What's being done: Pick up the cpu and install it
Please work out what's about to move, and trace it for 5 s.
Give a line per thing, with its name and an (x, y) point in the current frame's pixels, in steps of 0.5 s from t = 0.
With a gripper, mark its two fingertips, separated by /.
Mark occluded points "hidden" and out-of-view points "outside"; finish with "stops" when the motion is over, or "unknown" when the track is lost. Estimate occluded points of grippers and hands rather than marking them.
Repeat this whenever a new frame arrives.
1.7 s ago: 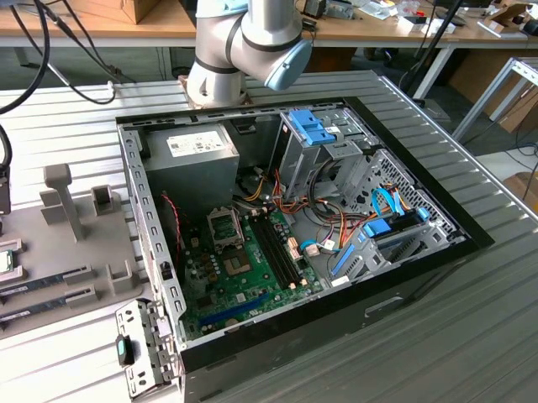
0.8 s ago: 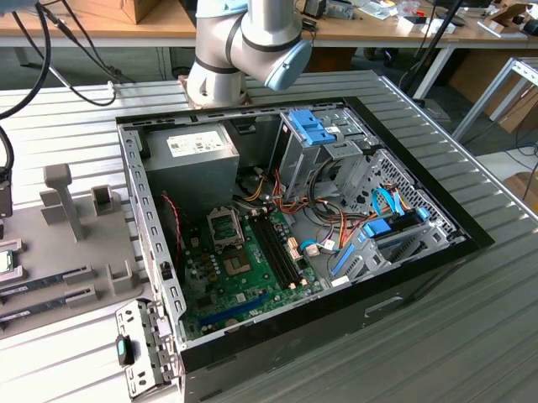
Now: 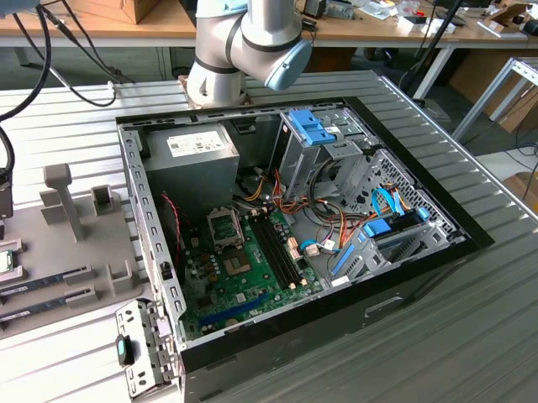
gripper: outside outside (3, 237)/outside (6, 239)/outside (7, 240)/outside (7, 241)/outside stops

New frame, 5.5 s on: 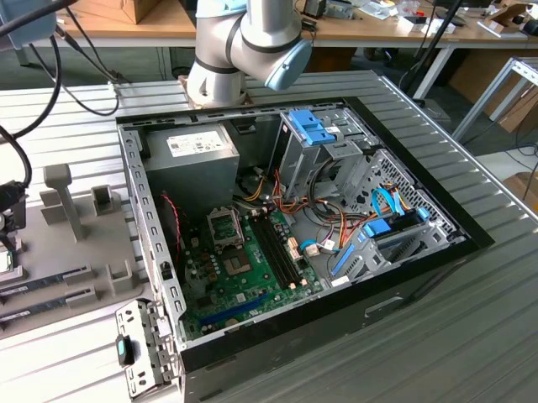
gripper: (10, 245)/outside (10, 245)/outside (11, 246)/outside (11, 247)/outside (12, 248)/outside (13, 249)/outside (14, 250)/outside stops

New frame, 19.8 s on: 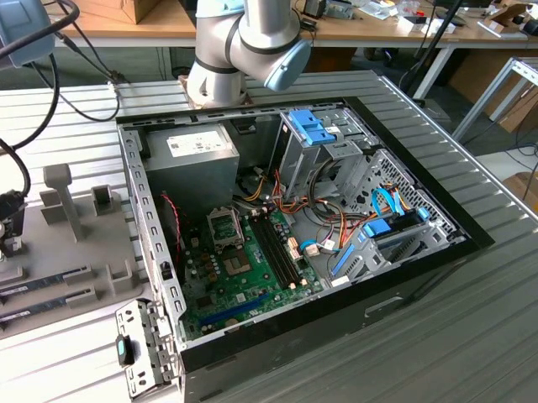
gripper: (7, 251)/outside (6, 250)/outside (5, 250)/outside (5, 249)/outside (4, 248)/outside (3, 247)/outside (2, 246)/outside (1, 244)/outside outside outside outside

